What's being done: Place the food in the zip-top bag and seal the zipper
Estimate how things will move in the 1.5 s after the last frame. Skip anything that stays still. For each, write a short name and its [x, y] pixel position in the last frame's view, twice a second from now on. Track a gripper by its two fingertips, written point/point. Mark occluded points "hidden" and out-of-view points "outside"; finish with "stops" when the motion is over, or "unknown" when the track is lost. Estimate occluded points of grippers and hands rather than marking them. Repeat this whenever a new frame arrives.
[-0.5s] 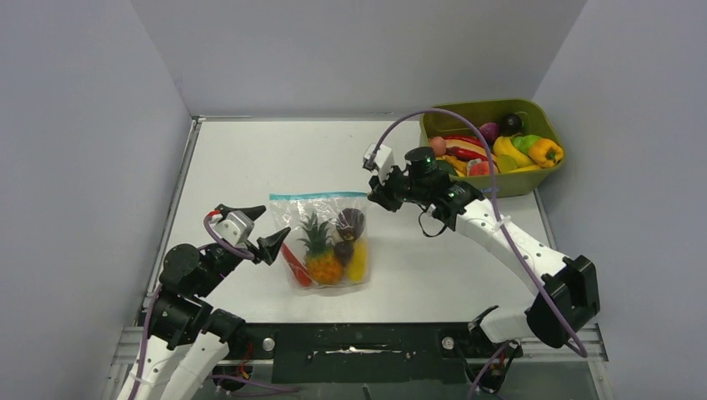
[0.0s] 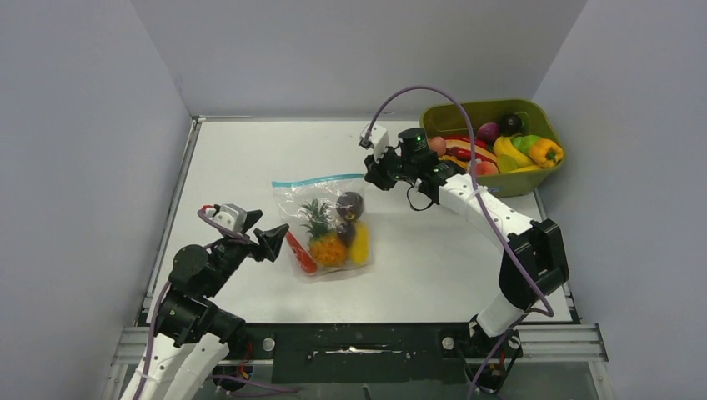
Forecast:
robot's left gripper: [264, 211]/[286, 222] [257, 208]/[281, 212] [251, 198]/[276, 201] [248, 195]/[273, 197]
robot's right gripper: [366, 177]/[368, 175] [365, 190]/[385, 170] [391, 189]/[420, 174] [413, 189]/[445, 184]

